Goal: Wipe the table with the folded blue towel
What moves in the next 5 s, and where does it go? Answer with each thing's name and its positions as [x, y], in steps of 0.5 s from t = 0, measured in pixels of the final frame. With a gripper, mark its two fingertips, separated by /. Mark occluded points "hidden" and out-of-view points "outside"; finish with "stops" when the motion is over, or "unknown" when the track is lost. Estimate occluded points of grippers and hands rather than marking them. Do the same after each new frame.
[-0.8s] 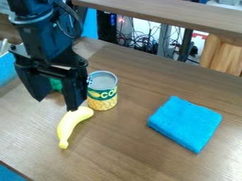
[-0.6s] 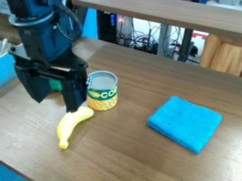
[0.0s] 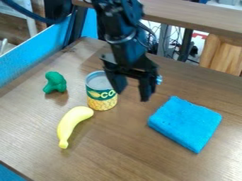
folded blue towel: [185, 123] [185, 123] [184, 124] [172, 133] [156, 144] [156, 144] [156, 144] [166, 134] [183, 117] [177, 120] [155, 136]
black robot gripper: [119, 93]/[144, 101] [154, 101]/[179, 110] [159, 113]/[184, 124] [146, 126]/[170, 139] [121, 138]/[144, 155] [128, 136]/[152, 151] [136, 133]/[160, 147] [150, 123]/[173, 135] [168, 108]/[190, 119] [162, 110]/[184, 123] [140, 124]/[162, 140]

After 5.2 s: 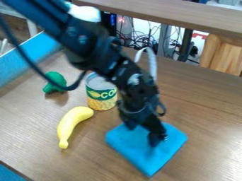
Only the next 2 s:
folded blue towel: [146, 142] [149, 137] [151, 132] [167, 120] [172, 121]
black robot gripper: [132, 130]/[153, 147] [134, 125]/[155, 141] [137, 120]/[158, 135] [152, 109]/[173, 122] [157, 111]/[178, 124]

